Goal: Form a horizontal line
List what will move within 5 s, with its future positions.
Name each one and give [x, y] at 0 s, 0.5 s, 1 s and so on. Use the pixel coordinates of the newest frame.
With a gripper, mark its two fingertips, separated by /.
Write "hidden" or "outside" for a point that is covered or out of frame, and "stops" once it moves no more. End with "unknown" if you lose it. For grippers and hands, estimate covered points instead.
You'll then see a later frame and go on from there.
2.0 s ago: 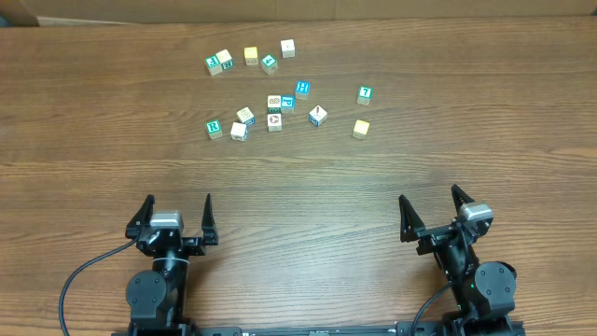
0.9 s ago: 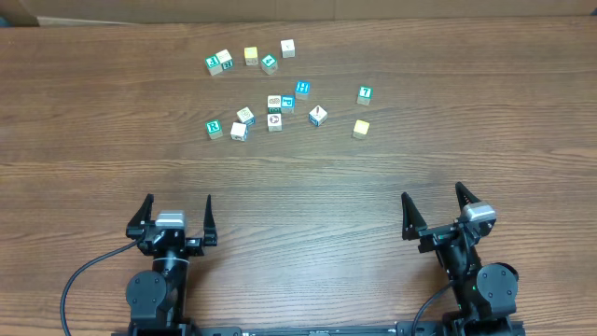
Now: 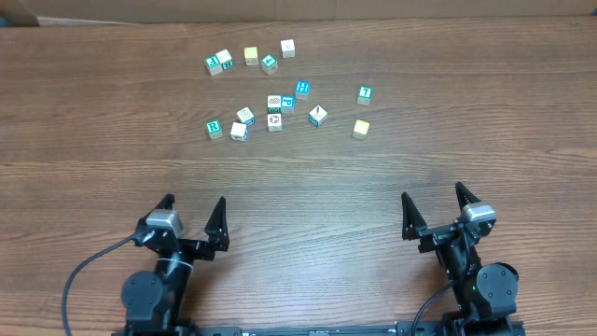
green R letter block: [214, 130] [214, 130] [214, 130] [214, 130] [214, 130] [214, 130] [213, 130] [213, 130] [212, 129] [209, 118] [231, 122]
robot's left gripper: [173, 196]/[220, 199] [138, 152]/[197, 154] [162, 95]/[217, 102] [179, 102]/[226, 103] [184, 114]/[223, 105] [193, 129]/[228, 119] [203, 130]/[223, 124] [207, 129]/[219, 125] [209, 129]/[217, 126] [204, 115]/[213, 113] [249, 100]/[259, 100]

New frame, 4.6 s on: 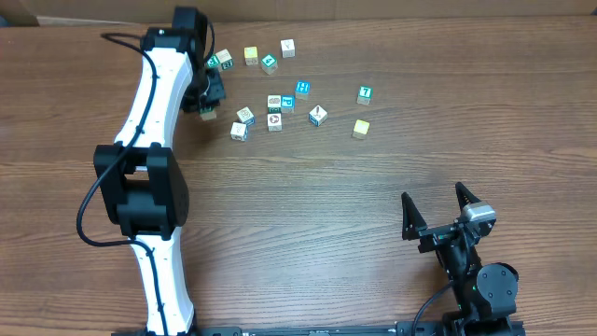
green R letter block: [207, 110] [237, 125] [266, 141] [296, 156] [291, 155] stops
robot's left gripper: [205, 107]/[213, 105] [260, 104]/[270, 104] [284, 137]/[293, 137] [291, 153]/[299, 152] [286, 152]/[294, 151] [282, 149]/[290, 148] [282, 148]/[290, 148] [282, 148]/[290, 148] [282, 152]/[290, 151] stops

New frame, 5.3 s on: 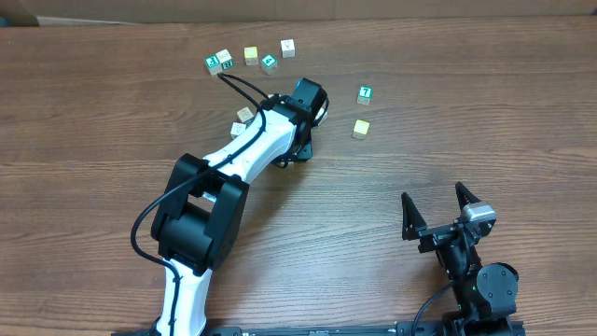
robot's left gripper: [276, 152]/[294, 152] [271, 102]/[296, 100] [216, 104]/[240, 100] [220, 130]/[243, 126] [223, 130]/[257, 129] [214, 134]/[255, 133] [216, 127]/[253, 127] [217, 124]/[252, 124] [220, 128]/[253, 129] [222, 129]/[253, 130] [224, 131]/[252, 132]

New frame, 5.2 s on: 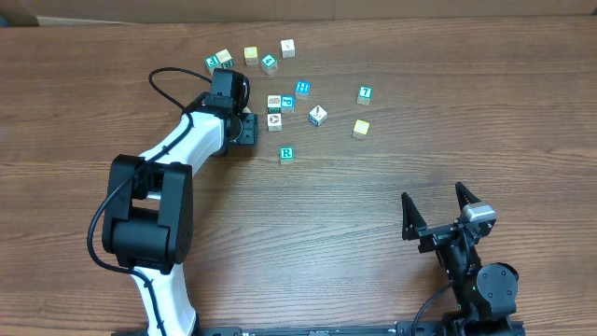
robot's left gripper: [226, 131]/[251, 131] [229, 131]/[248, 131] [232, 126]/[246, 126] [232, 128]/[246, 129] [232, 129]/[246, 129] [234, 129]/[245, 129] [234, 130]/[242, 131] [248, 106]/[257, 107] [317, 131]/[326, 131] [311, 139]/[319, 138] [305, 138]/[312, 137]

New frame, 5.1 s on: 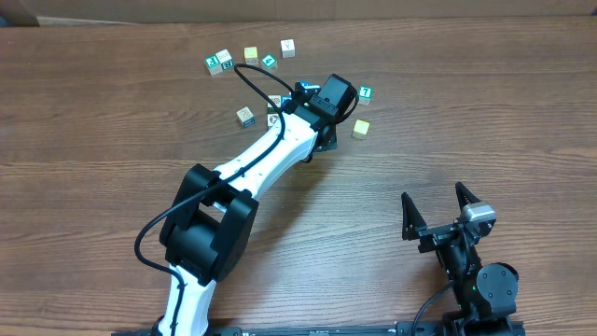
robot's left gripper: [304, 139]/[312, 138] [300, 149]/[307, 148] [303, 150]/[311, 149] [301, 154]/[309, 154] [302, 153]/[310, 152] [302, 152]/[310, 151] [301, 151]/[309, 150] [300, 151]/[309, 150] [298, 151]/[311, 150] [301, 141]/[314, 140] [290, 129]/[303, 128]

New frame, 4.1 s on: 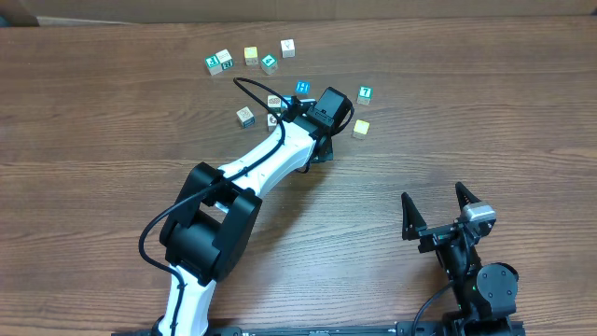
robot's left gripper: [298, 151]/[311, 150] [301, 139]/[314, 137] [292, 129]/[303, 128] [303, 128]/[303, 128] [307, 135]/[308, 135] [306, 139]/[306, 139] [313, 124]/[313, 124] [314, 132]/[314, 132] [248, 102]/[248, 102] [240, 133]/[241, 133] [219, 142]/[219, 142]
robot's right gripper: [407, 194]/[455, 184] [407, 194]/[455, 184] [407, 194]/[455, 184] [407, 194]/[455, 184] [407, 194]/[455, 184] [407, 194]/[455, 184] [407, 194]/[455, 184] [407, 194]/[455, 184] [407, 194]/[455, 184] [406, 195]/[452, 184] [401, 197]/[423, 192]

